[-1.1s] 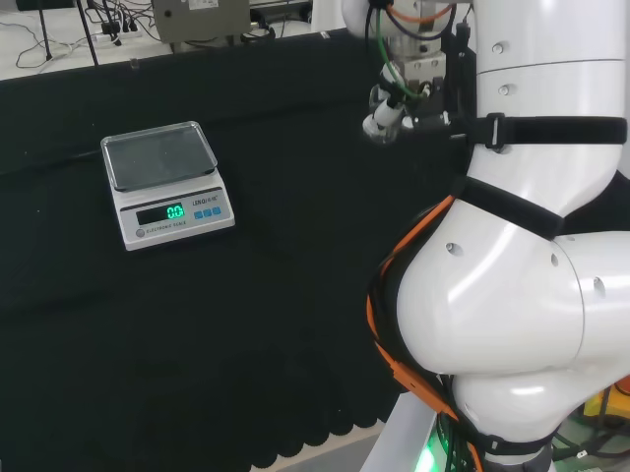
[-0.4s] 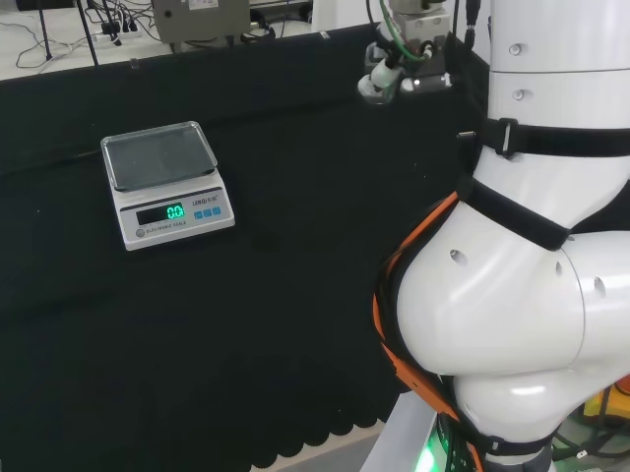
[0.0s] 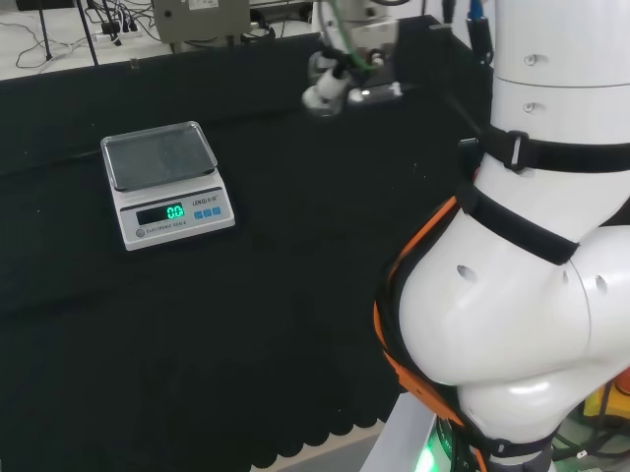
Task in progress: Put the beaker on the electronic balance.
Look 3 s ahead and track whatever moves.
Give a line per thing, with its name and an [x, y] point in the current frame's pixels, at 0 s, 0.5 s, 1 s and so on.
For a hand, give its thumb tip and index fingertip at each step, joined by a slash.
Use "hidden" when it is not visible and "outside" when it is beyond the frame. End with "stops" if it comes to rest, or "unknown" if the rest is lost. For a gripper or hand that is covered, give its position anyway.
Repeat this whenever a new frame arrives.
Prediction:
clear glass beaker: [326, 86] [255, 91] [205, 107] [160, 124] [152, 129] stops
robot hand: [311, 98]/[318, 65] [241, 105]/[246, 70] [192, 121]/[195, 84] [148, 140]/[149, 100] [138, 145]/[137, 96] [137, 146]/[132, 87] [136, 147]/[130, 82]

